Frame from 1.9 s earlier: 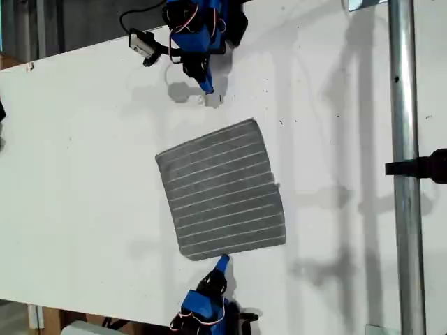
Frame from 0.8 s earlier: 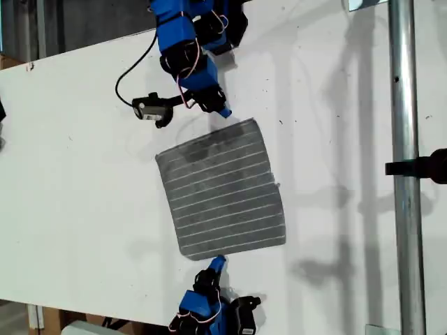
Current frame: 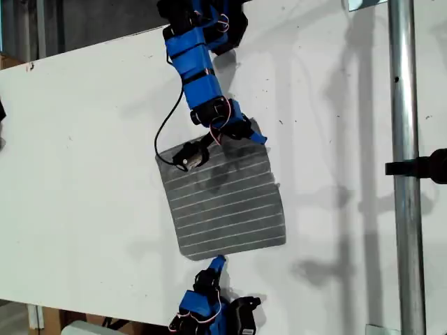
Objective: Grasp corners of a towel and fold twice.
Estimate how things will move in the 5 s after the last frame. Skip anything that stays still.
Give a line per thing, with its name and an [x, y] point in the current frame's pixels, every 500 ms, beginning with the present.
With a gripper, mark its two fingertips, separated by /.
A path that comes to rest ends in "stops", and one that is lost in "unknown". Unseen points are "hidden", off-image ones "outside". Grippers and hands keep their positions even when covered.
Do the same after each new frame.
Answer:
robot's left gripper: [222, 254]/[222, 254] [222, 254]/[222, 254] [222, 254]/[222, 254] [221, 254]/[221, 254] [227, 244]/[226, 244] [258, 231]/[246, 239] [263, 232]/[247, 244] [271, 230]/[259, 244] [279, 226]/[276, 229] [280, 233]/[280, 233] [244, 240]/[244, 241]
robot's right gripper: [244, 126]/[228, 111] [244, 120]/[230, 105] [242, 128]/[237, 122] [242, 129]/[241, 128] [242, 129]/[242, 129] [242, 129]/[242, 129] [242, 130]/[242, 129] [242, 130]/[242, 129] [242, 130]/[242, 129] [252, 124]/[252, 124] [225, 135]/[224, 135]

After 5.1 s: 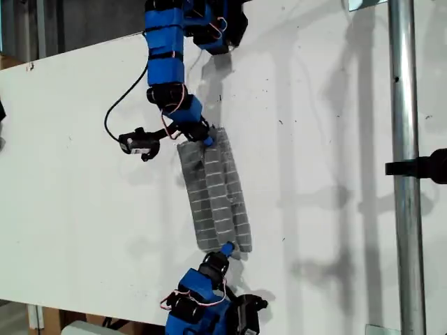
gray striped towel: [215, 193] [198, 195] [201, 195] [205, 195] [208, 194] [211, 191] [211, 194] [212, 193] [212, 172] [213, 152] [211, 156]
robot's left gripper: [234, 241]/[234, 241] [191, 235]/[191, 235] [207, 241]/[207, 241] [225, 241]/[225, 247] [223, 263]/[223, 274] [236, 265]/[235, 271] [240, 264]/[237, 267] stops
robot's right gripper: [209, 140]/[208, 140] [169, 154]/[169, 154] [190, 146]/[190, 146] [206, 132]/[202, 125] [187, 116]/[182, 104] [191, 117]/[187, 102] [193, 138]/[190, 121] [193, 145]/[193, 144] [201, 82]/[201, 81] [194, 134]/[194, 134] [201, 164]/[199, 152]

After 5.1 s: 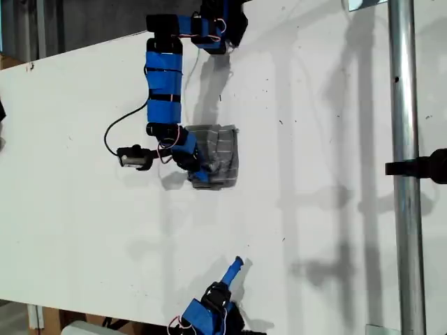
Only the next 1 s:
robot's right gripper: [200, 166]/[198, 151] [181, 124]/[181, 123] [208, 91]/[208, 90]

